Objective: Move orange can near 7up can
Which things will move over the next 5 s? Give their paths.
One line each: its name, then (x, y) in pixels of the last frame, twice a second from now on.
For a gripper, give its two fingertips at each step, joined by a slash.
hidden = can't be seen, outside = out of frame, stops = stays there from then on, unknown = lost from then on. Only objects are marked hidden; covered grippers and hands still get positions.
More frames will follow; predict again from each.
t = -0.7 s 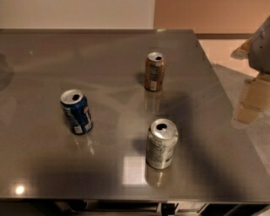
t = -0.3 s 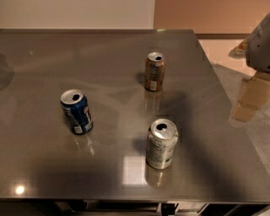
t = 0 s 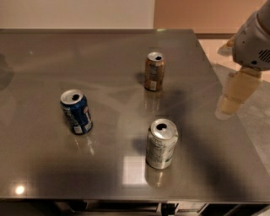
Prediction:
orange can: (155, 72) (155, 72) (155, 72) (155, 72) (155, 72) (155, 72) (155, 73) (156, 75) (157, 77) (165, 83) (171, 96)
robot gripper: (222, 116)/(219, 51) (200, 101)/(204, 46) (182, 89)/(191, 43) (167, 81)/(179, 43) (157, 78)/(170, 45) (152, 77)/(164, 49) (152, 77)/(161, 53) (154, 78)/(160, 56) (156, 79)/(159, 59) (168, 87)/(165, 64) (176, 100)/(167, 76)

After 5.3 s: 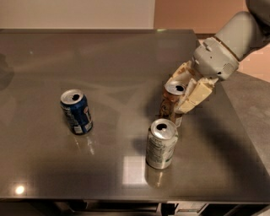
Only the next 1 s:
orange can: (173, 105) (172, 113) (170, 114)
robot gripper: (179, 111)/(166, 86) (178, 119)/(163, 95) (176, 121)/(161, 97)

